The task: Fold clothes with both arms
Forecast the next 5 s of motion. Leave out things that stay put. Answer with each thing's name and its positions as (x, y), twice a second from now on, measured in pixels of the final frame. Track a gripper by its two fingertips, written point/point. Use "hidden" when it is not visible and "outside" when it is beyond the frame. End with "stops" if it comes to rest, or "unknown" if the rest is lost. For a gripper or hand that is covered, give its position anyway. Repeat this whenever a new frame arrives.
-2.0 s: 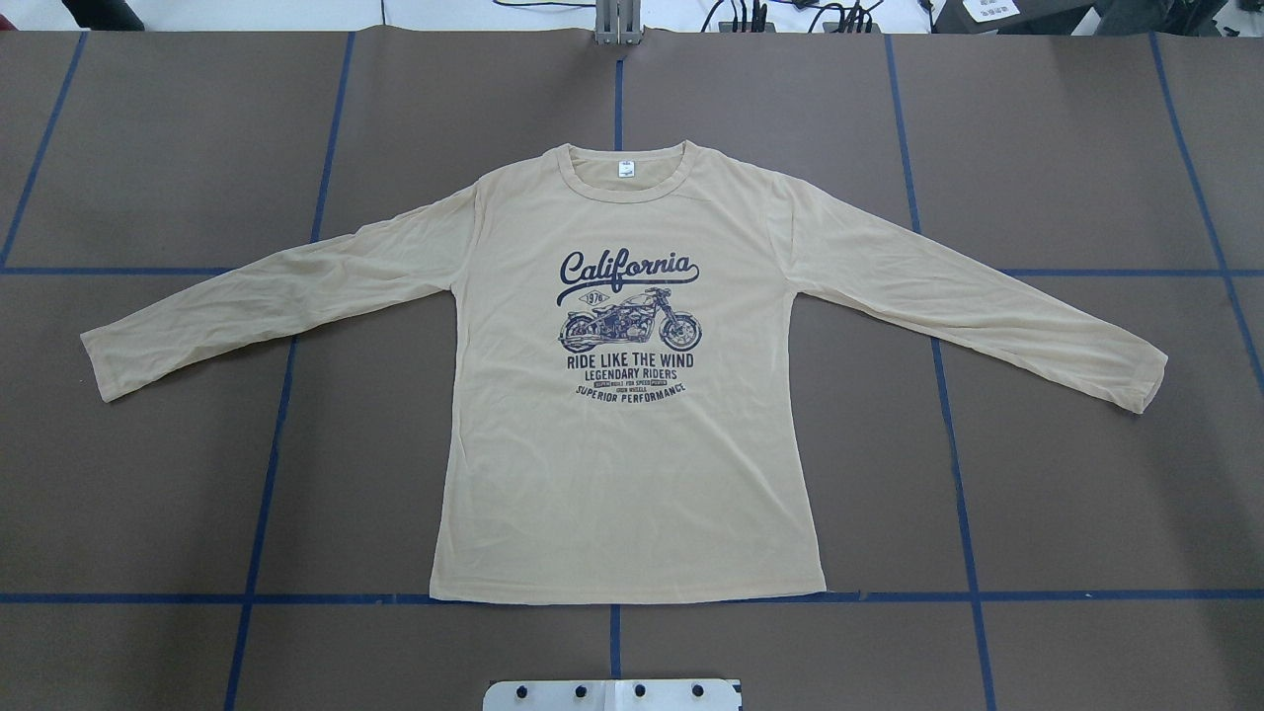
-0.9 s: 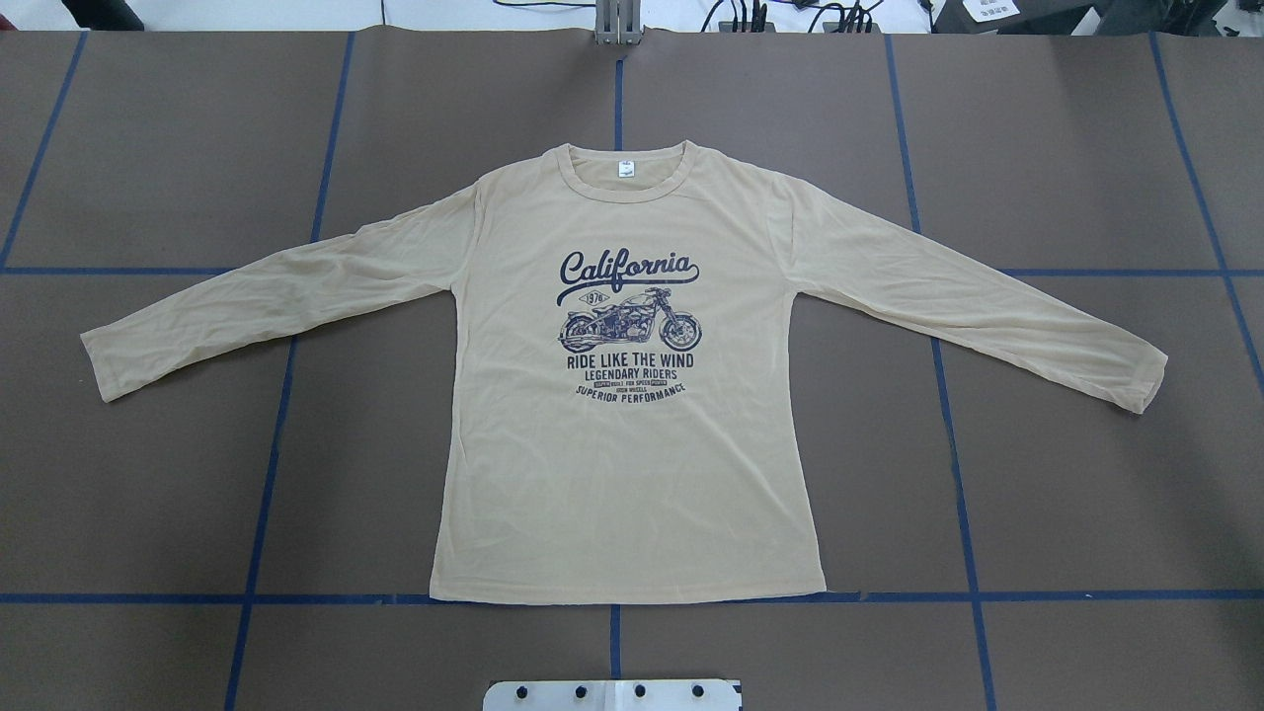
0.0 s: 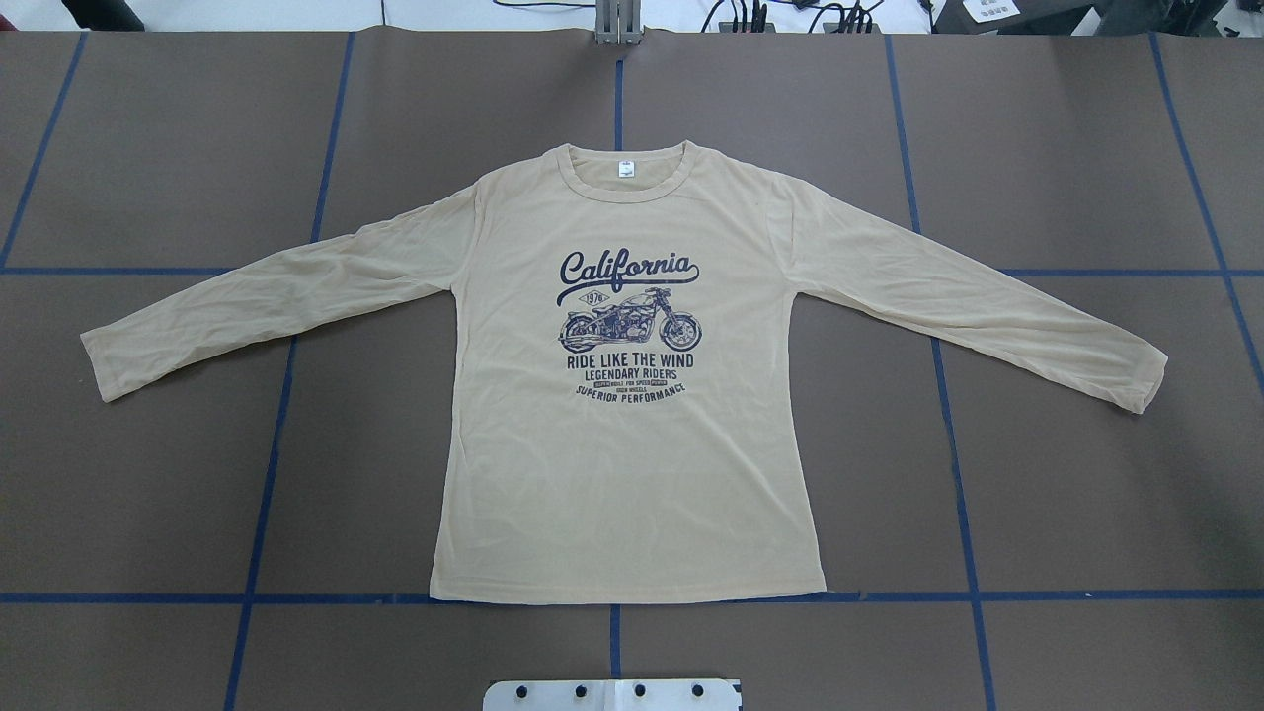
robot's right gripper: outside (1152, 283)/(1223, 280) (1140, 327)/(1199, 325) (1130, 348)/(1181, 344) (1134, 354)/(1181, 351) (1136, 358)/(1180, 355) (1135, 363)/(1176, 360) (1137, 365)/(1171, 362) (1151, 362)/(1154, 362) (1123, 329)/(1125, 329) (1023, 208)/(1025, 208)

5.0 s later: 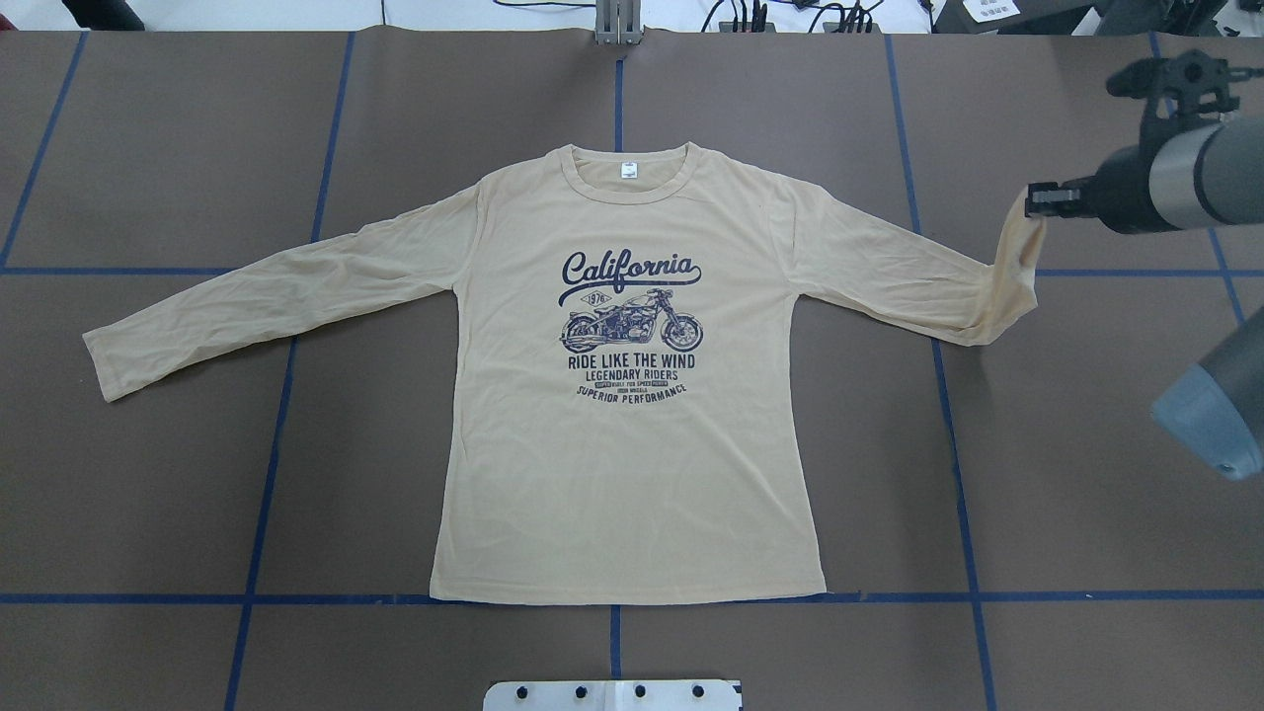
cream long-sleeve shirt: (614, 369) (600, 372) (585, 375) stops
robot's left gripper: outside outside outside outside outside outside outside/(47, 242) (33, 294)/(97, 331) (48, 334)/(108, 365) (89, 358)/(135, 383) (102, 370)/(141, 392)
robot's right gripper: (1019, 205)/(1021, 205) (830, 128)/(832, 128) (625, 131)/(627, 132) (485, 145)/(491, 147) (405, 120)/(471, 141) (447, 87)/(528, 110) (679, 103)/(765, 113) (942, 168)/(1029, 160) (1108, 215)/(1190, 203) (1127, 221)/(1208, 209) (1127, 221)/(1208, 209)

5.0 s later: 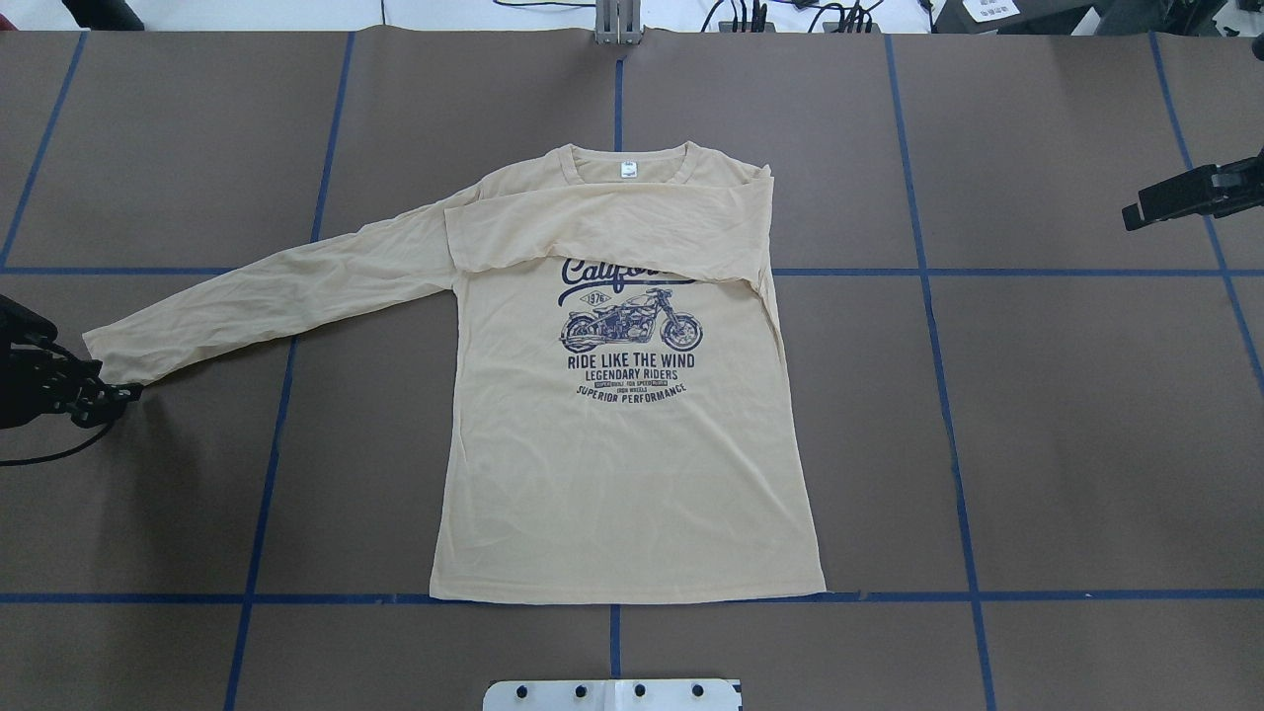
cream long-sleeve shirt: (579, 375) (579, 375) (579, 375) (579, 375) (579, 375) (588, 375) (601, 373) (616, 375) (620, 379) stops
robot's left gripper: (102, 370)/(141, 392) (108, 376)/(135, 392) (108, 378)/(132, 392) (111, 381)/(128, 390) (126, 381)/(127, 382) (171, 293)/(172, 294) (316, 167)/(317, 168) (490, 106)/(491, 106) (655, 148)/(656, 149) (755, 181)/(772, 182) (752, 181)/(827, 184)

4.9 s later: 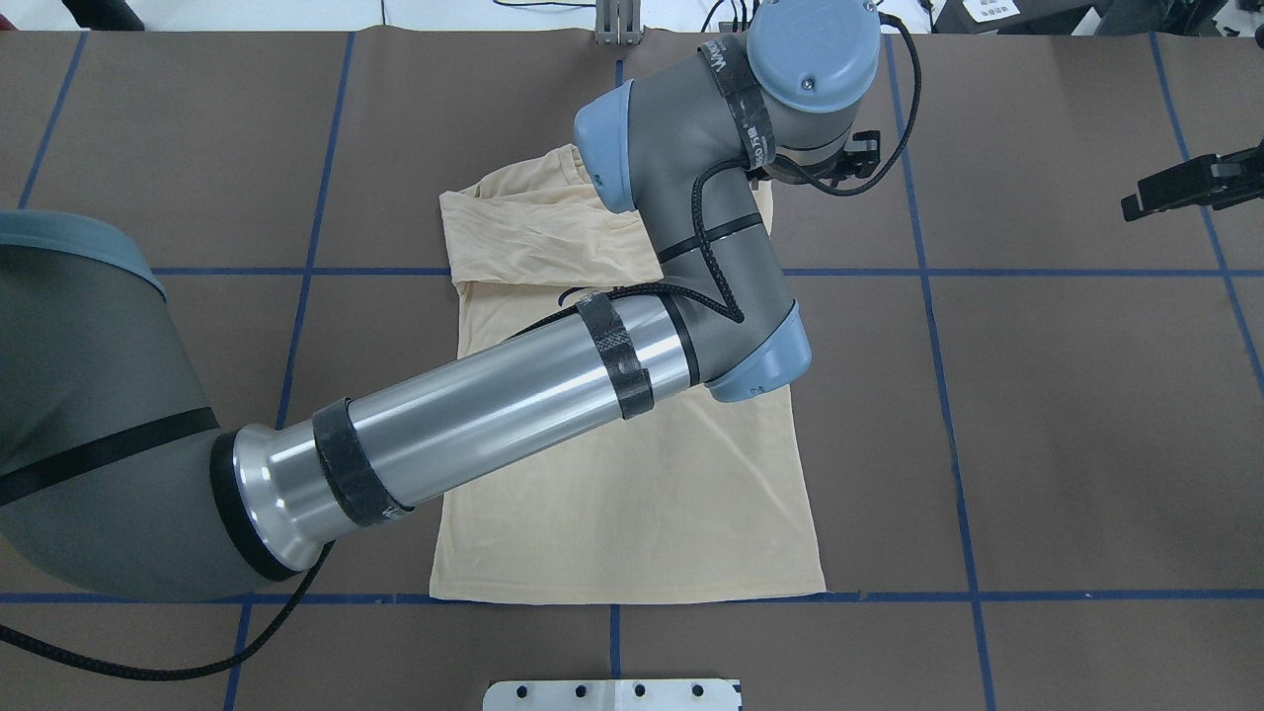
robot's left gripper: (761, 180)/(826, 180) (703, 209)/(782, 225) (564, 291)/(638, 316) (404, 359)/(480, 382) (393, 472)/(472, 480) (395, 548)/(469, 552) (420, 578)/(461, 581) (427, 583)/(453, 585) (429, 586)/(452, 588) stops
robot's right gripper: (1126, 211)/(1208, 200) (1114, 201)/(1197, 199) (1014, 255)/(1099, 260) (892, 366)/(977, 378) (845, 466)/(928, 483) (834, 492)/(917, 509) stops

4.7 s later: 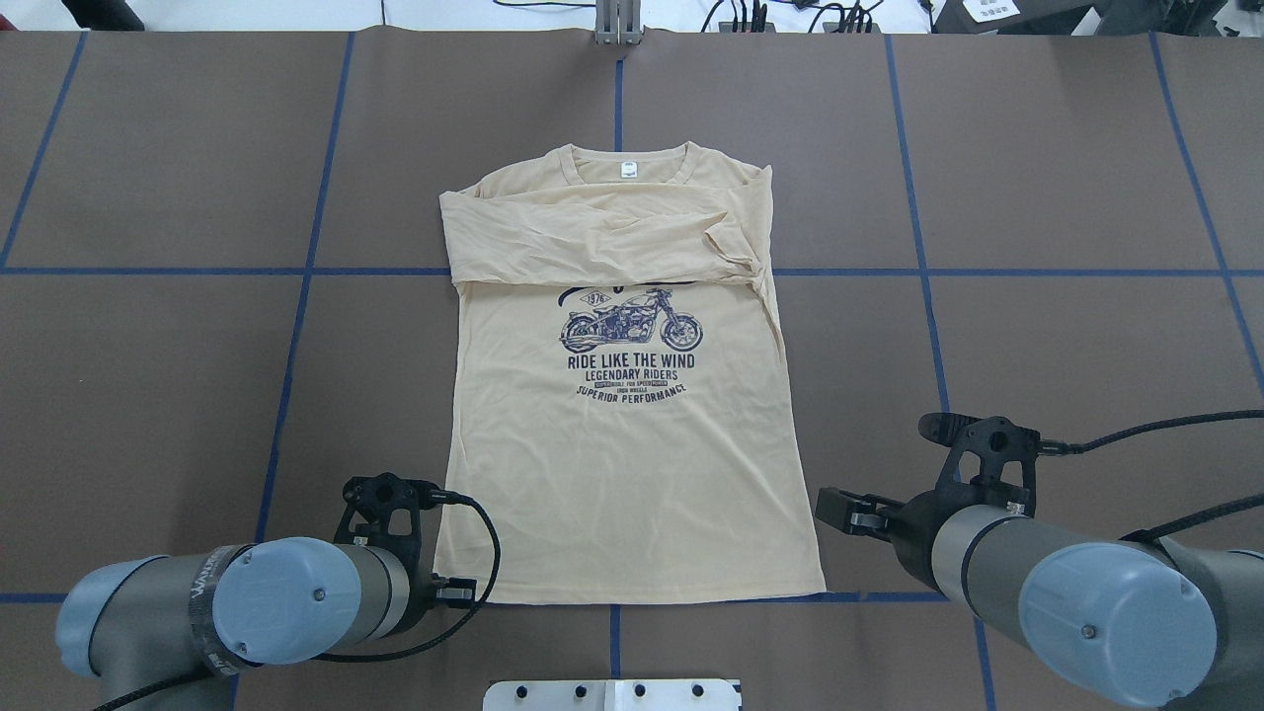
robot's right gripper: (830, 498)/(913, 514) (830, 500)/(913, 515) (812, 528)/(895, 543) (776, 552)/(836, 564) (795, 561)/(827, 567) (796, 563)/(828, 569) (800, 567)/(832, 573) (804, 570)/(832, 575) (804, 577)/(826, 580) (804, 581)/(825, 585) (810, 581)/(811, 581)

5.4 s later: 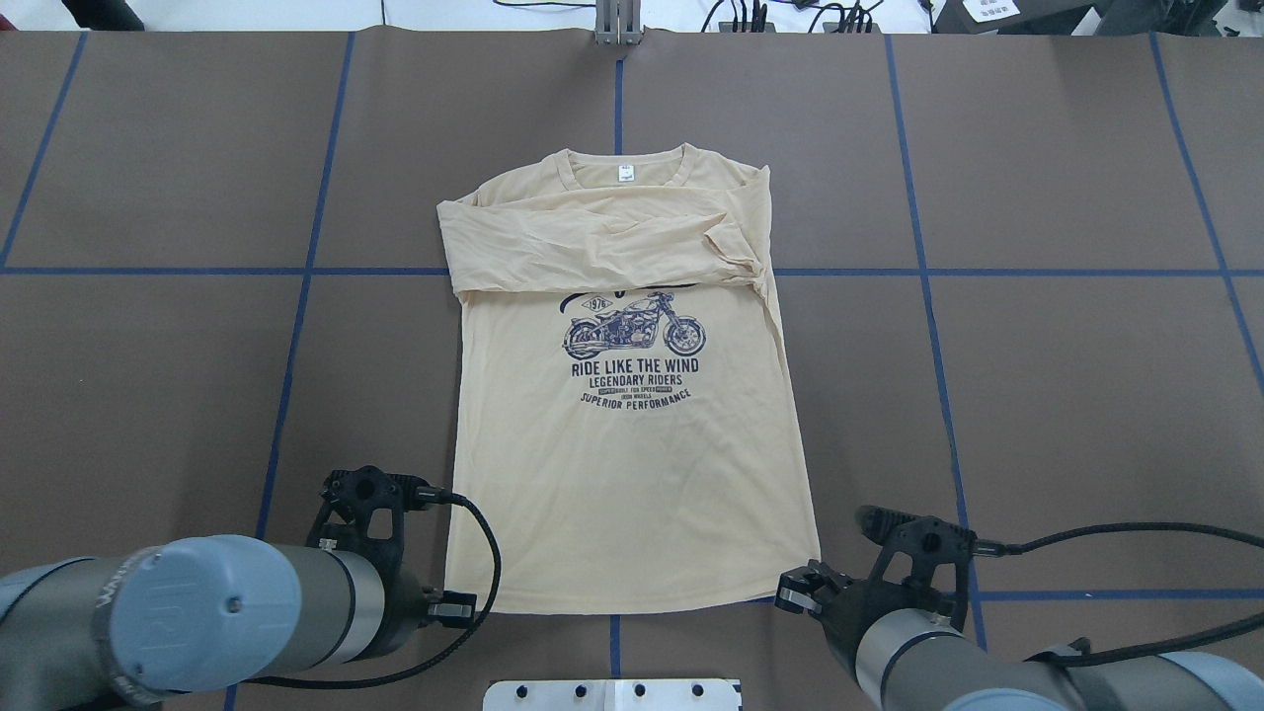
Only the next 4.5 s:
cream long-sleeve shirt: (624, 389) (624, 506) (623, 510) (622, 475) (622, 416) (622, 392) stops
robot's left gripper: (445, 604)/(446, 604) (356, 697)/(357, 697) (361, 706)/(362, 707) (421, 547)/(422, 547) (407, 380)/(408, 380) (440, 307)/(441, 308) (435, 294)/(436, 294) (421, 277)/(453, 286) (388, 345)/(460, 361) (430, 455)/(495, 465)
robot's right gripper: (813, 574)/(815, 575) (895, 670)/(897, 670) (899, 652)/(902, 652) (799, 480)/(801, 481) (797, 317)/(799, 317) (775, 252)/(776, 252) (765, 230)/(767, 231) (759, 208)/(799, 218) (790, 212)/(864, 224) (794, 213)/(868, 225)

